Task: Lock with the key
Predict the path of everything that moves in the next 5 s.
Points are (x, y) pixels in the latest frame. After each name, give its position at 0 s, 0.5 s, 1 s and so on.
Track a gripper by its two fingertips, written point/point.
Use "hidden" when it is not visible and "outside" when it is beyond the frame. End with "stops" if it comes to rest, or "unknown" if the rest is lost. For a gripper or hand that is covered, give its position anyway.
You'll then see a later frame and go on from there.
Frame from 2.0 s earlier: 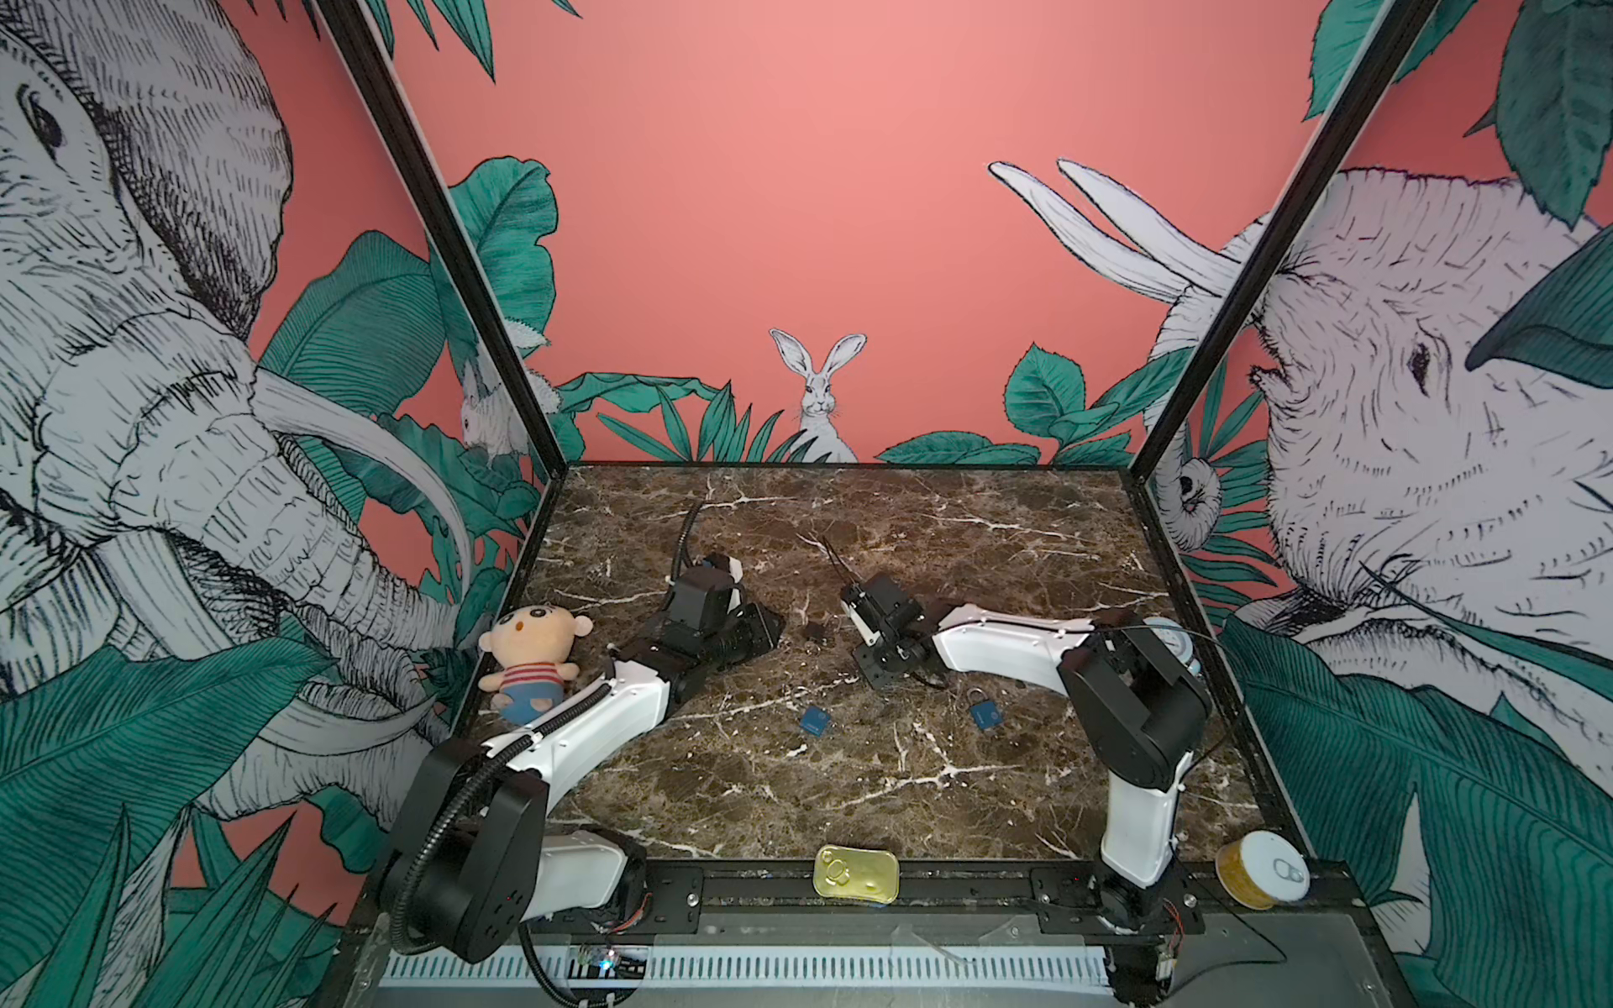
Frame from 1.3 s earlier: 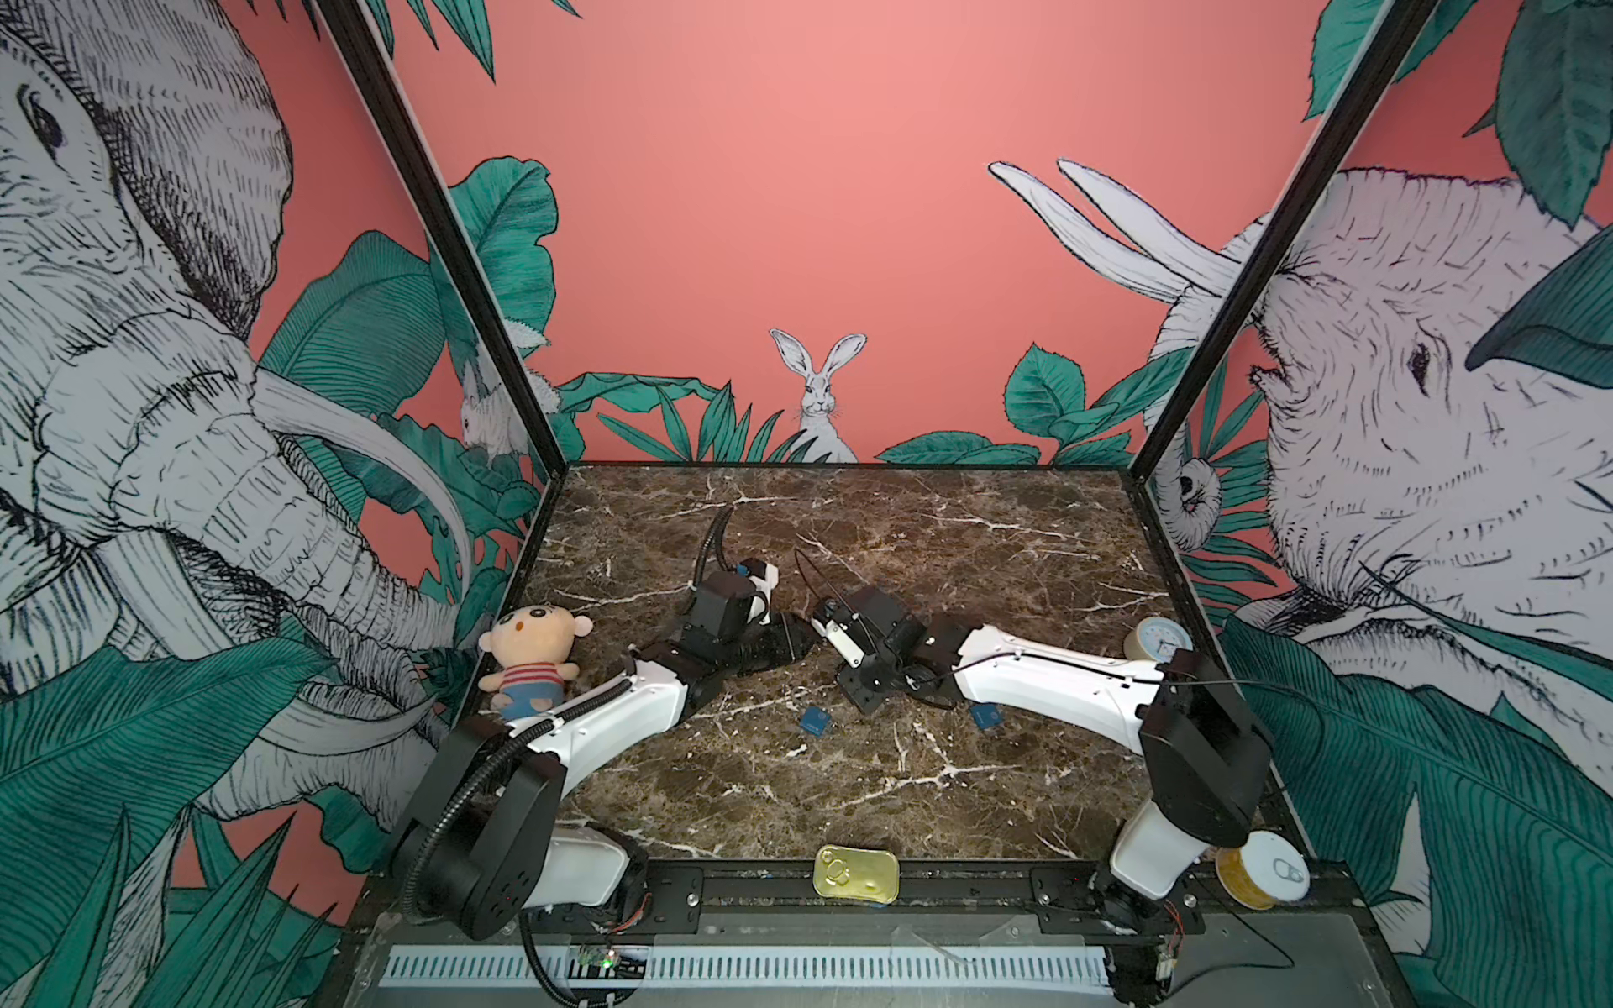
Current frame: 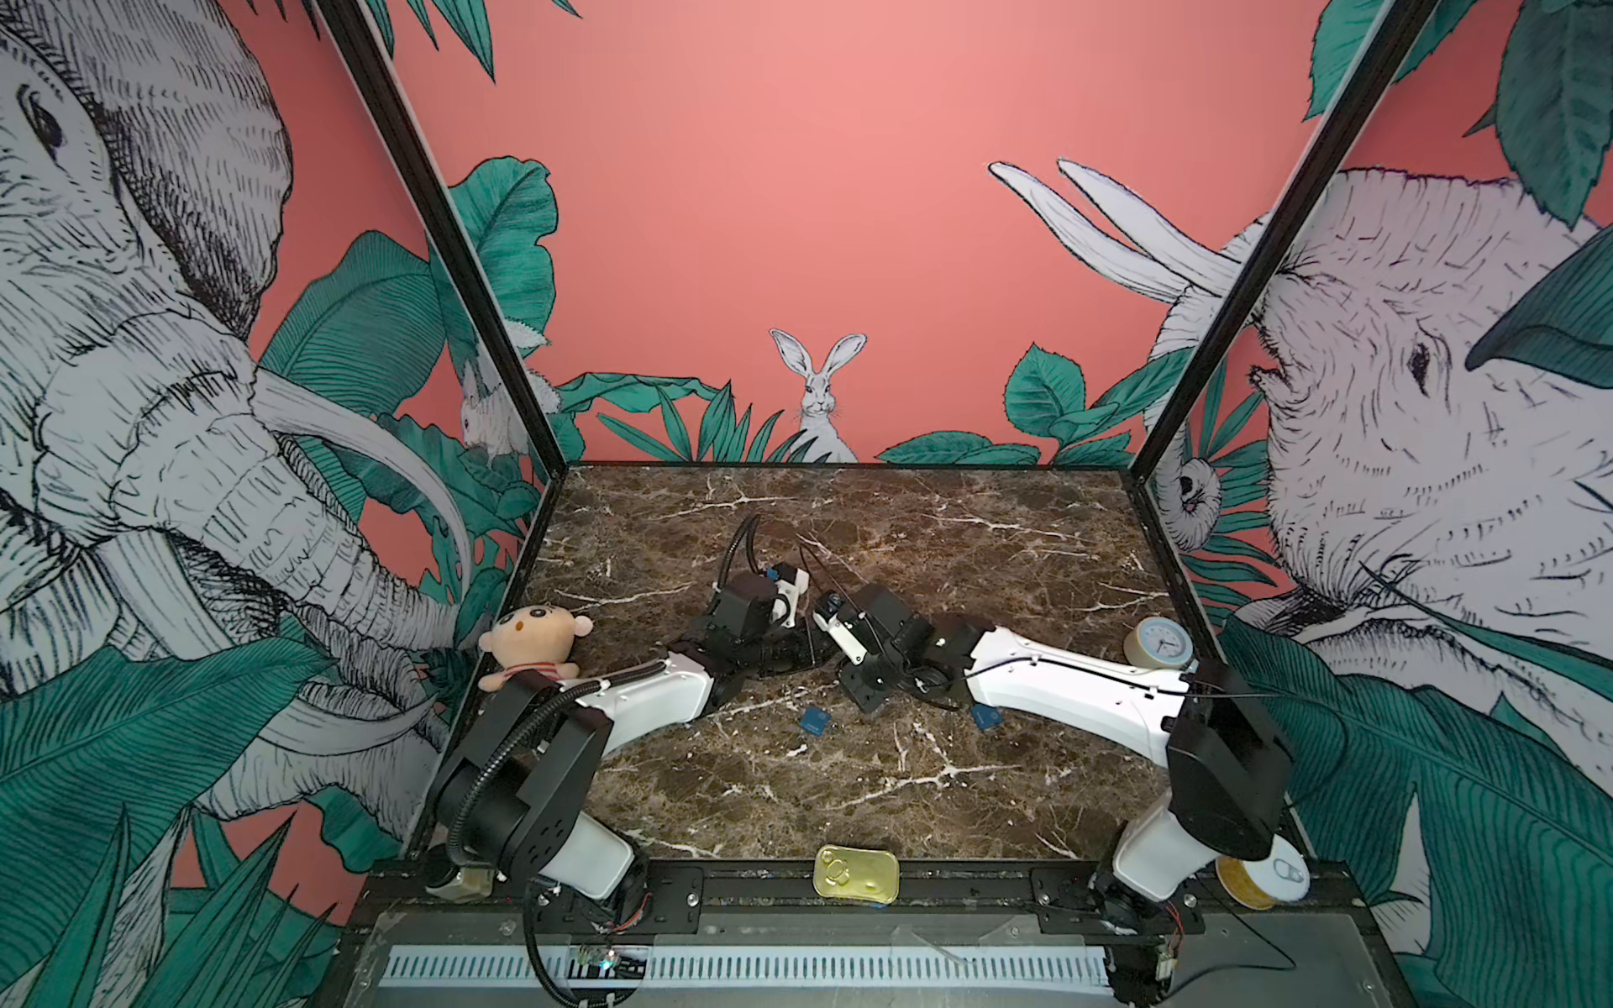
robot's right gripper: (840, 680)/(851, 670) (842, 679)/(853, 669) (844, 677)/(855, 668) (846, 670)/(859, 660) (846, 667)/(870, 652) (873, 670)/(891, 662) (853, 658)/(866, 651) (850, 657)/(860, 651) stops

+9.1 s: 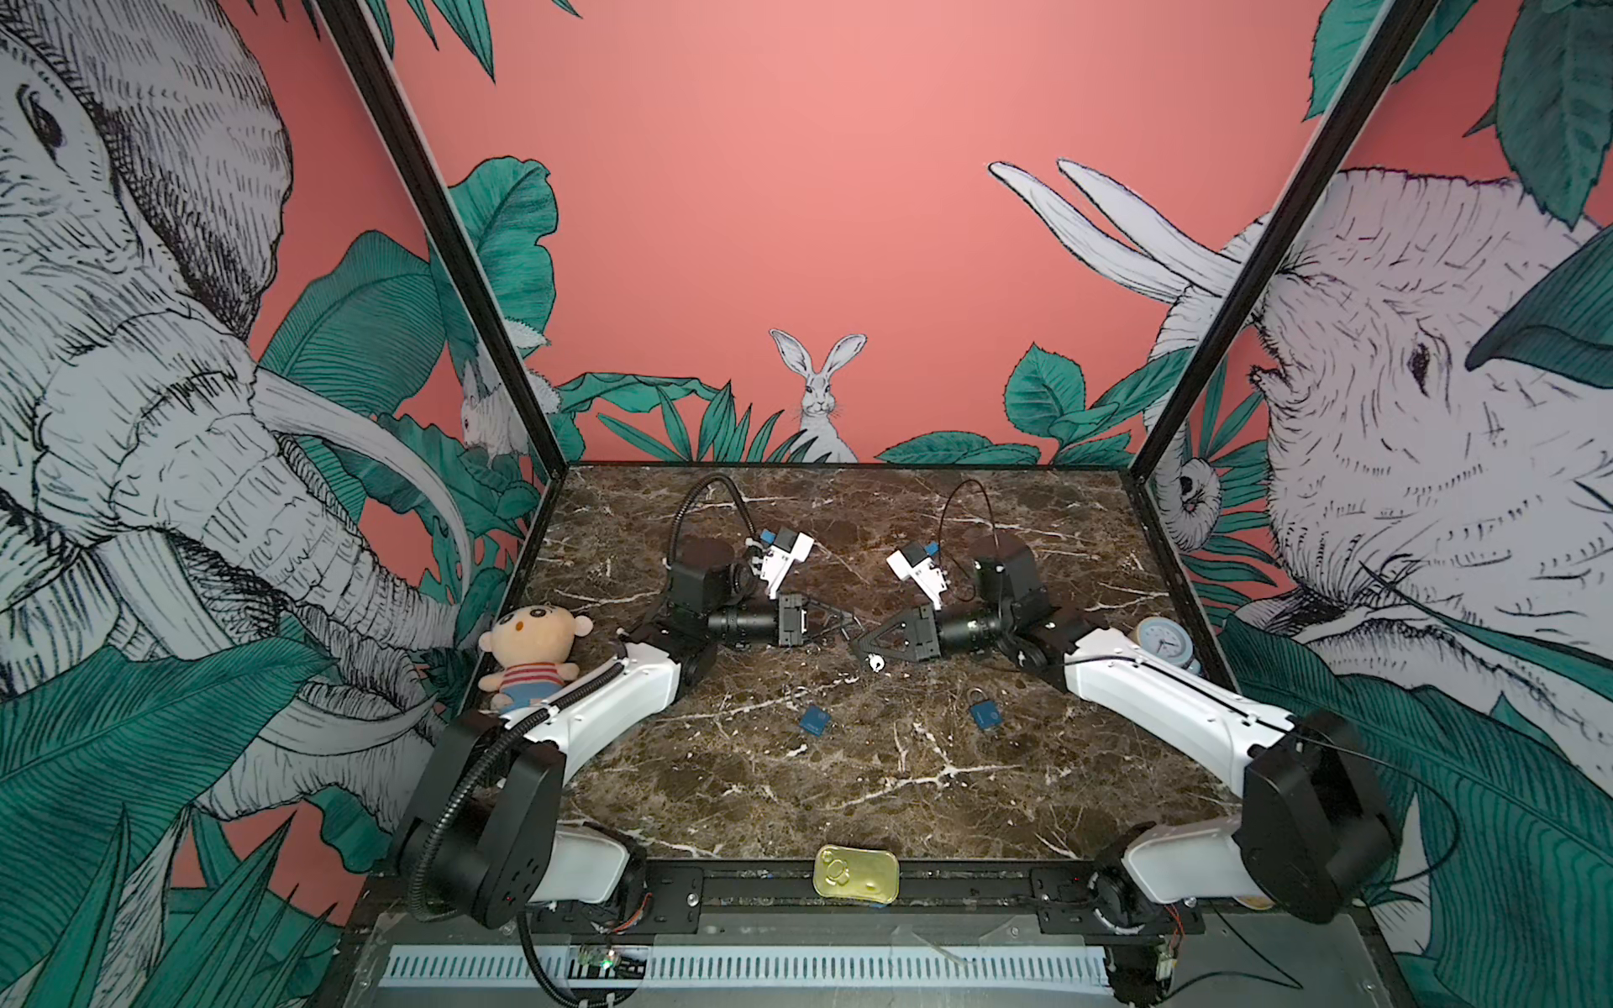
robot's right gripper: (859, 648)/(861, 649) (857, 638)/(858, 639) (857, 639)/(858, 641) (859, 644)/(859, 646) (859, 647)/(860, 648) (867, 655)/(868, 656) (862, 643)/(867, 643) (874, 627)/(881, 627) (898, 627)/(906, 627) (896, 637)/(903, 637) (878, 647)/(884, 646)

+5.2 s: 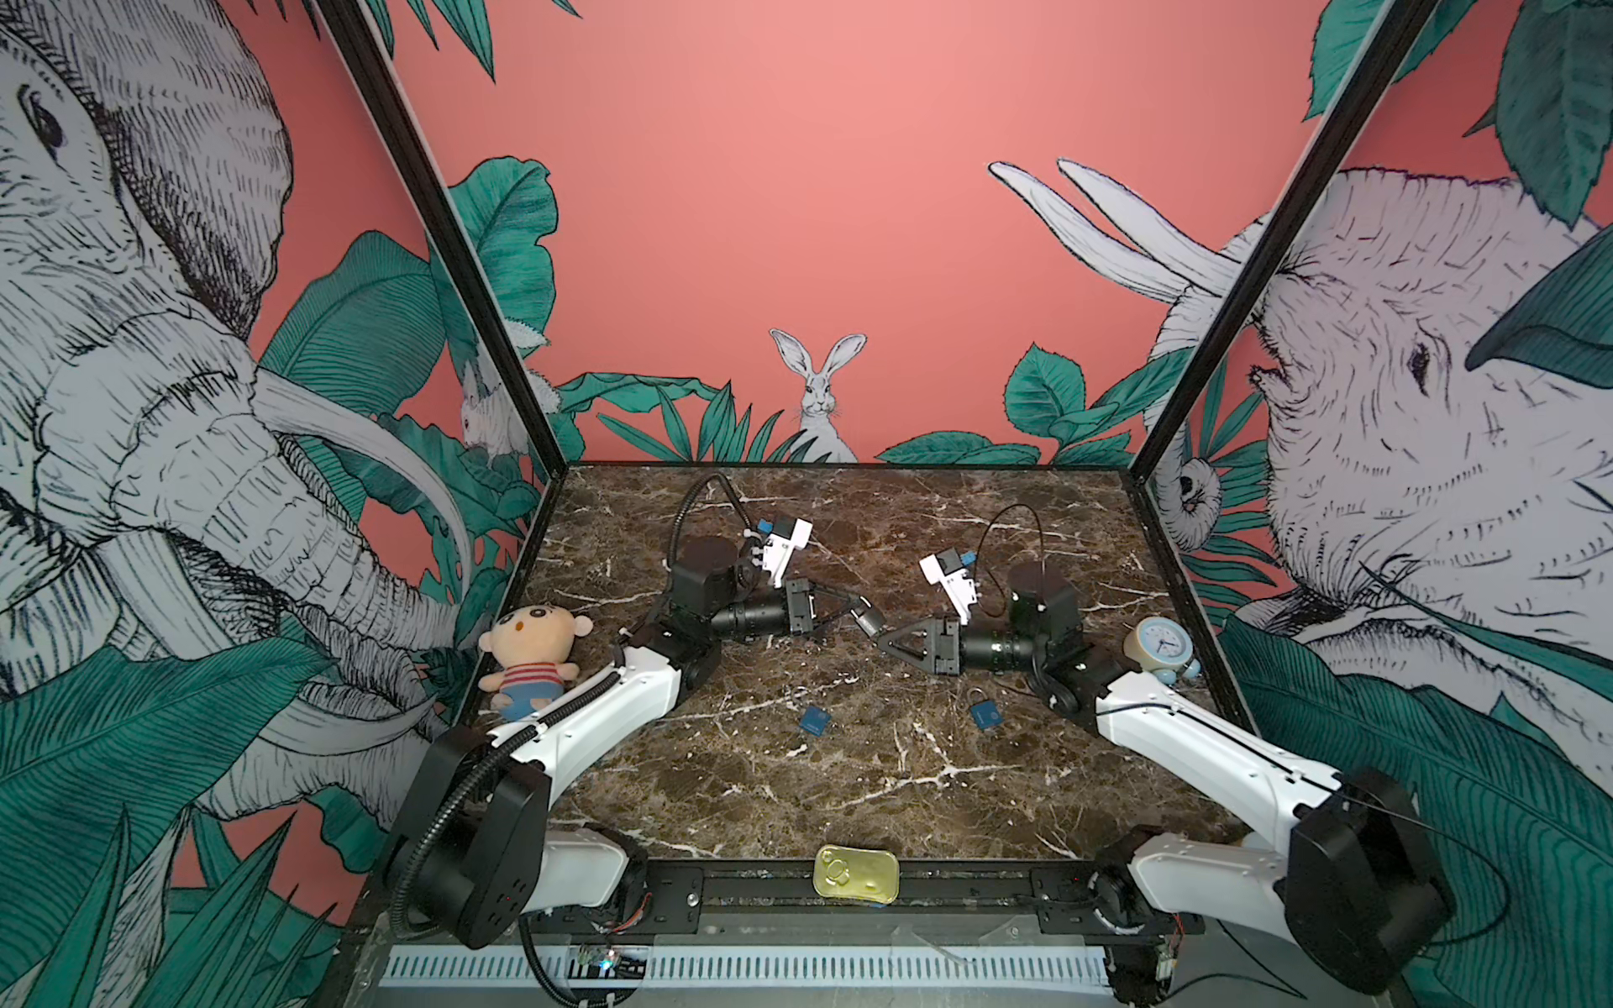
black padlock: (862, 617) (862, 613) (862, 610) (847, 586) (862, 599) (899, 605) (915, 612) stops
small silver key: (882, 638) (882, 631) (884, 629) (888, 645) (923, 630) hidden hidden hidden hidden hidden hidden
robot's left gripper: (857, 600)/(857, 600) (854, 594)/(855, 594) (853, 594)/(854, 593) (829, 562)/(830, 562) (848, 590)/(849, 589) (900, 595)/(901, 594) (919, 594)/(920, 593) (923, 605)/(924, 605) (909, 607)/(918, 603) (882, 573)/(891, 569) (878, 555)/(886, 550)
robot's right gripper: (878, 647)/(882, 646) (880, 645)/(880, 645) (888, 646)/(888, 646) (893, 668)/(893, 668) (925, 652)/(925, 652) (958, 623)/(958, 623) (959, 617)/(959, 617) (958, 615)/(959, 615) (959, 624)/(959, 624) (946, 612)/(946, 612) (938, 617)/(939, 617)

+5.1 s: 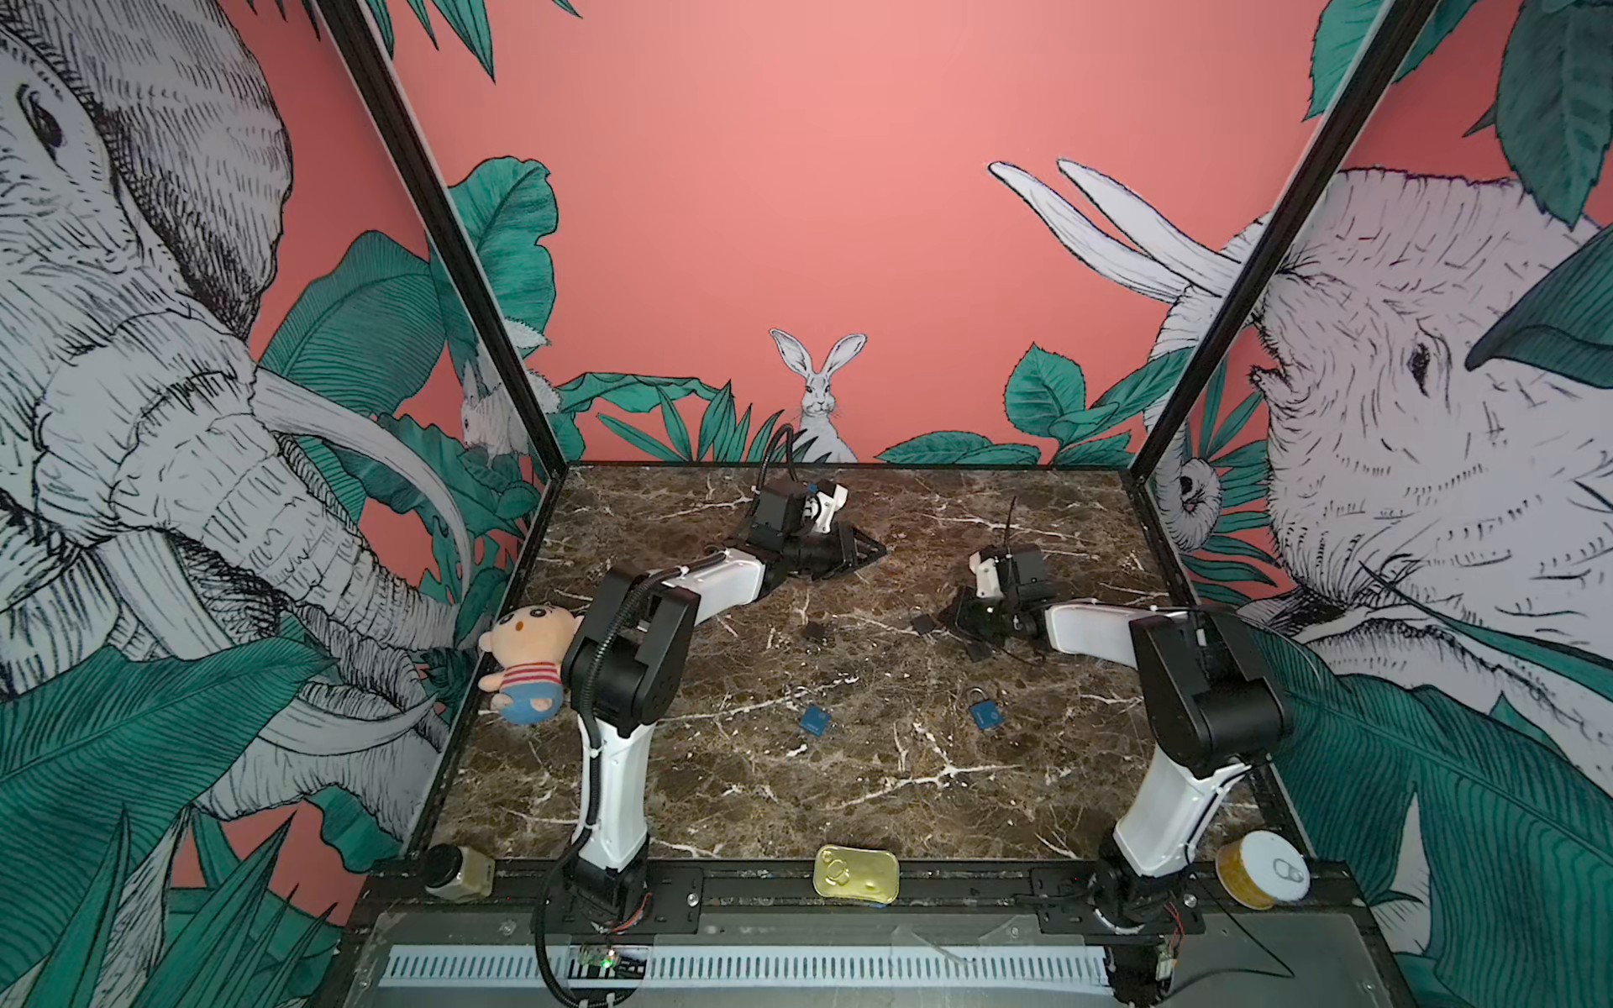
robot's left gripper: (876, 555)/(884, 550) (874, 551)/(882, 546) (862, 549)/(870, 544) (803, 596)/(815, 593) (750, 636)/(764, 631) (720, 652)/(734, 645) (713, 655)/(727, 647) (712, 656)/(726, 648) (712, 655)/(725, 647) (712, 655)/(725, 647) (728, 654)/(741, 646)
robot's right gripper: (937, 617)/(938, 618) (935, 616)/(940, 619) (934, 607)/(941, 610) (894, 646)/(905, 644) (841, 699)/(856, 686) (805, 728)/(825, 703) (801, 733)/(817, 710) (803, 734)/(817, 714) (803, 737)/(817, 717) (804, 734)/(815, 718) (803, 717)/(815, 701)

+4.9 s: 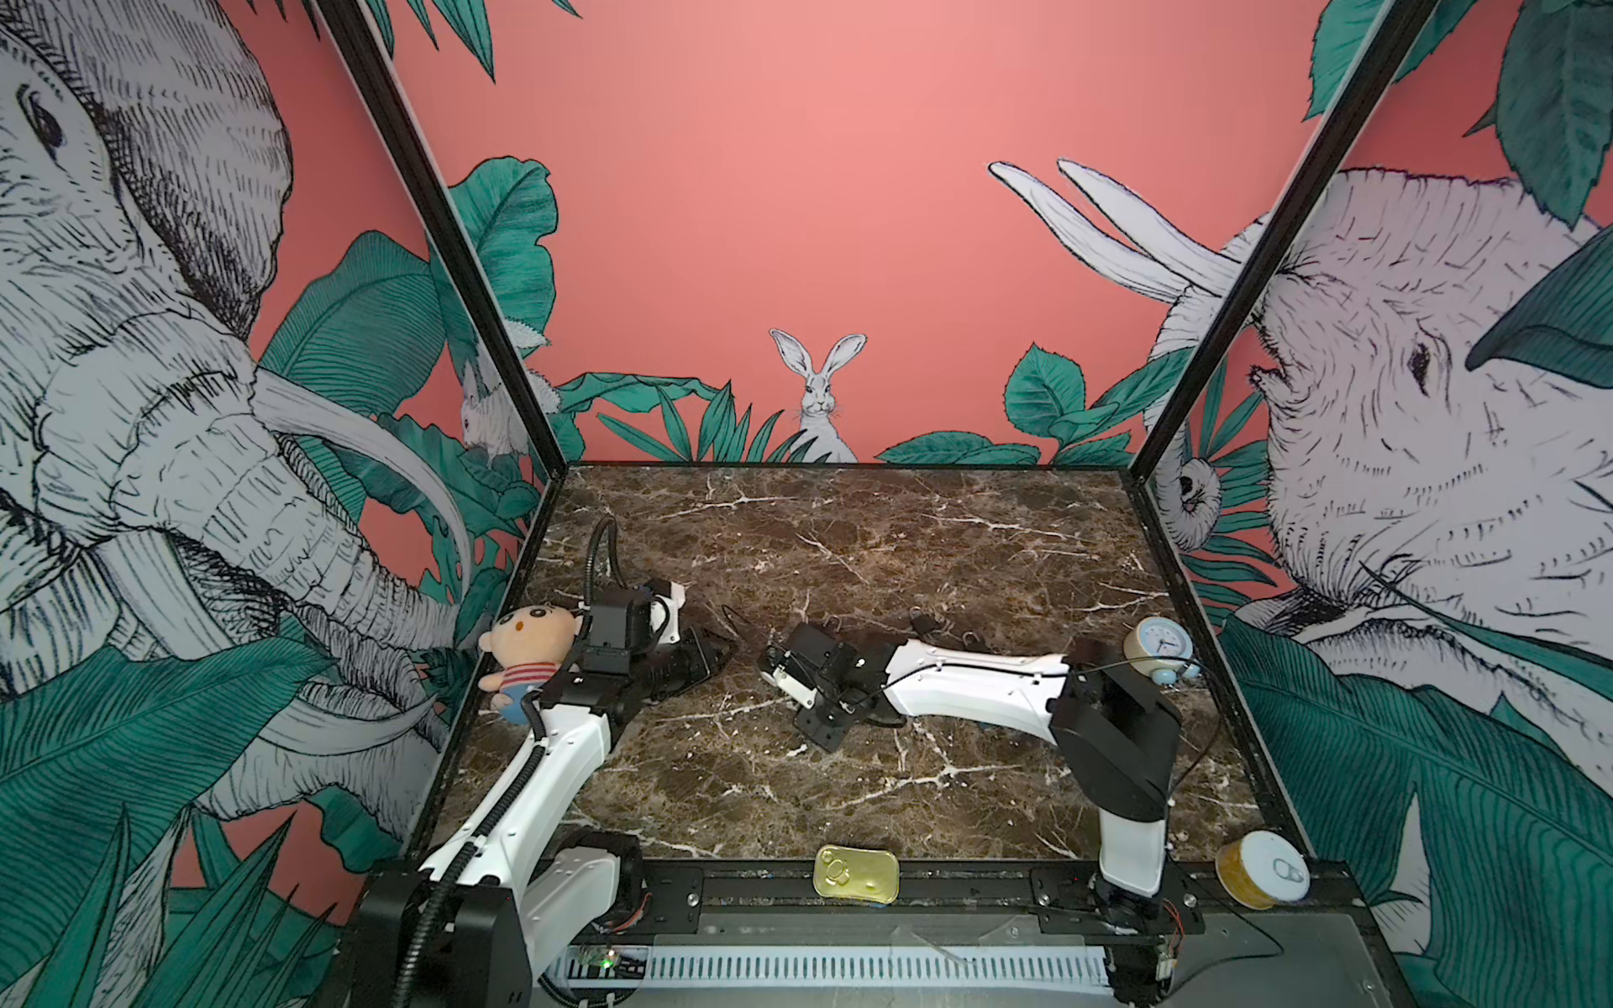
robot's left gripper: (722, 655)/(735, 647) (779, 672)/(791, 666) (797, 661)/(806, 657) (803, 661)/(810, 658) (808, 662)/(816, 658) (814, 659)/(820, 656) (819, 656)/(821, 655) (813, 641)/(815, 640) (841, 605)/(842, 604) stops
robot's right gripper: (808, 729)/(819, 712) (803, 706)/(816, 689) (808, 709)/(821, 693) (812, 707)/(825, 691) (815, 707)/(829, 691) (807, 702)/(821, 686) (808, 702)/(821, 686) (854, 675)/(881, 659) (856, 668)/(877, 654) (847, 643)/(864, 631) (848, 641)/(859, 633)

